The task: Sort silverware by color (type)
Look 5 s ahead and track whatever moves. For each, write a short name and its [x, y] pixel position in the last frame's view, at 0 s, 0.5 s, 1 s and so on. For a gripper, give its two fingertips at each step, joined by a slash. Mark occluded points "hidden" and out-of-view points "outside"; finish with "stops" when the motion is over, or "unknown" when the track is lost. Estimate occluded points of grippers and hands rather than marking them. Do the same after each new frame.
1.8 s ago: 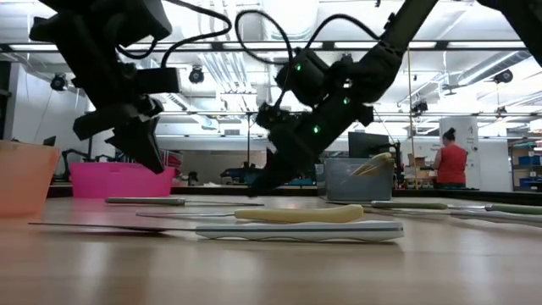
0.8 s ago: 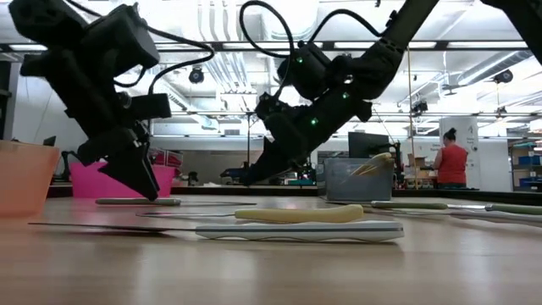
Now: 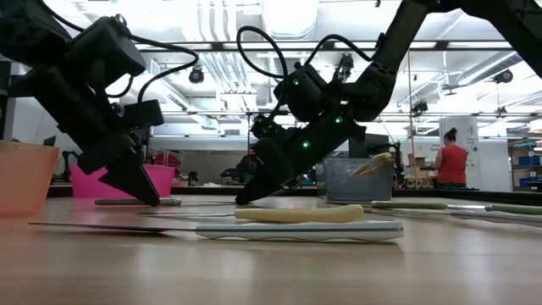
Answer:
robot's left gripper: [156, 198]/[156, 202] [154, 200]/[154, 203] [164, 192]/[166, 195] [173, 205]/[176, 209] [172, 211]/[172, 212] [174, 202]/[175, 202] [177, 194]/[178, 194] [181, 183]/[181, 183] [178, 183]/[180, 181] [175, 197]/[180, 197] [177, 205]/[182, 206]
robot's right gripper: [241, 206]/[241, 206] [240, 205]/[240, 205] [240, 204]/[240, 204] [240, 204]/[240, 204] [240, 204]/[240, 204] [243, 185]/[243, 185] [254, 172]/[254, 173] [251, 174]/[252, 175] [242, 186]/[242, 186] stops

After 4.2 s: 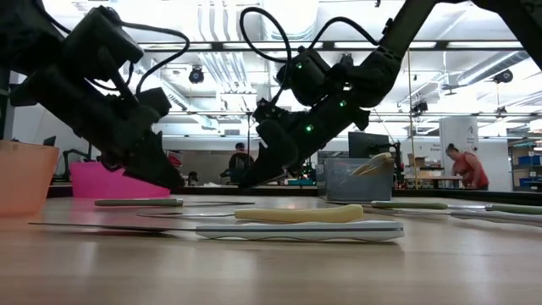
green-handled knife: [174, 202] [174, 202] [174, 202] [176, 200] [179, 201] [180, 202] [181, 202] [182, 202] [181, 202] [187, 195] [189, 196]
robot's left gripper: [177, 187]/[182, 186] [176, 201]/[182, 203] [177, 204]/[181, 205] [180, 200]/[181, 200] [185, 190]/[185, 189] [179, 185]/[179, 184] [168, 199]/[171, 201] [167, 209]/[170, 212] [170, 211]/[171, 211] [186, 190]/[187, 190] [189, 164]/[189, 164]
robot's right gripper: [241, 184]/[241, 184] [241, 185]/[241, 185] [241, 185]/[242, 186] [242, 177]/[242, 178] [246, 167]/[247, 167] [237, 163]/[238, 163] [241, 198]/[241, 198] [242, 201]/[243, 201] [242, 201]/[243, 201] [247, 152]/[247, 153] [272, 96]/[272, 97]

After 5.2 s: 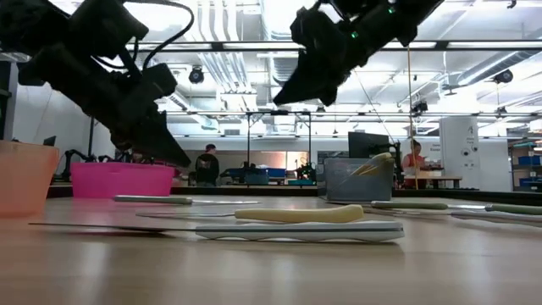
robot's left gripper: [188, 163]/[188, 163] [186, 185]/[190, 187] [184, 206]/[189, 210] [186, 206]/[187, 207] [197, 181]/[198, 181] [189, 178]/[189, 179] [186, 187]/[183, 191] [195, 205]/[193, 208] [193, 207]/[193, 207] [192, 205]/[192, 205] [198, 175]/[198, 175]
robot's right gripper: [276, 103]/[277, 104] [276, 123]/[276, 124] [277, 120]/[277, 121] outside outside [328, 6]/[327, 8] [316, 40]/[316, 42] [315, 43]/[315, 44] [315, 45]/[316, 46] [317, 51]/[317, 52] [317, 54]/[317, 55]

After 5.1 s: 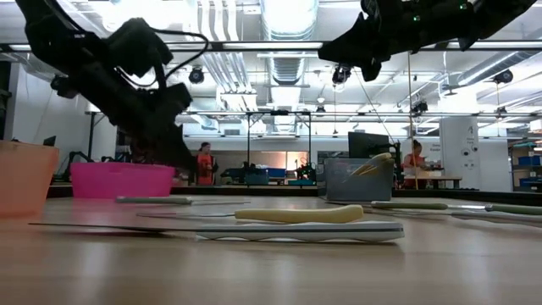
robot's left gripper: [198, 169]/[198, 169] [190, 153]/[190, 153] [174, 172]/[174, 172] [182, 180]/[182, 180] [193, 189]/[195, 188] [188, 194]/[191, 196] [180, 177]/[179, 183] [183, 198]/[183, 203] [180, 203]/[180, 204] [189, 184]/[189, 184] [185, 167]/[185, 167]
robot's right gripper: [317, 54]/[317, 55] [319, 59]/[319, 60] [321, 66]/[321, 67] [321, 68]/[321, 69] [322, 71]/[322, 72] [323, 73]/[323, 74] [324, 75]/[324, 76] [325, 78]/[325, 79] [327, 82]/[327, 82] [327, 83]/[327, 83] [304, 95]/[304, 95]

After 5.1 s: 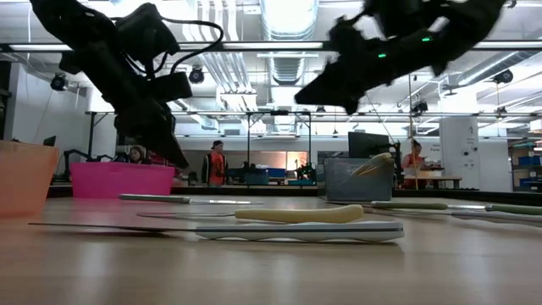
green-handled knife: [190, 201] [190, 201] [190, 201] [190, 201] [190, 201] [189, 201] [186, 200] [181, 200] [174, 202] stops
robot's left gripper: [185, 165]/[185, 165] [180, 171]/[180, 171] [178, 173]/[178, 173] [178, 176]/[176, 177] [175, 195]/[174, 199] [173, 203]/[172, 206] [170, 205]/[170, 205] [166, 197]/[166, 197] stops
robot's right gripper: [291, 101]/[292, 102] [255, 141]/[256, 142] [259, 164]/[259, 165] [246, 159]/[247, 159] [239, 192]/[240, 192] [240, 192]/[241, 192] [241, 193]/[242, 192] [242, 176]/[242, 176] stops

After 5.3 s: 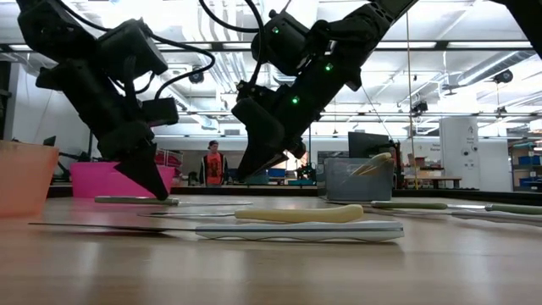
green-handled knife: [174, 202] [174, 202] [173, 202] [172, 202] [171, 202] [171, 202] [171, 202] [170, 202] [175, 201] [184, 202] [185, 202]
robot's left gripper: [163, 196]/[164, 196] [164, 195]/[164, 196] [159, 200]/[159, 201] [158, 200]/[159, 201] [160, 202]/[161, 204] [160, 202]/[161, 204] [160, 202]/[161, 204] [161, 202]/[161, 204] [167, 198]/[167, 198] [177, 189]/[177, 189] [169, 190]/[169, 190]
robot's right gripper: [240, 176]/[241, 176] [240, 176]/[241, 176] [240, 176]/[241, 176] [240, 176]/[241, 177] [240, 177]/[241, 177] [259, 126]/[260, 127] [271, 98]/[271, 99] [273, 106]/[273, 107] stops

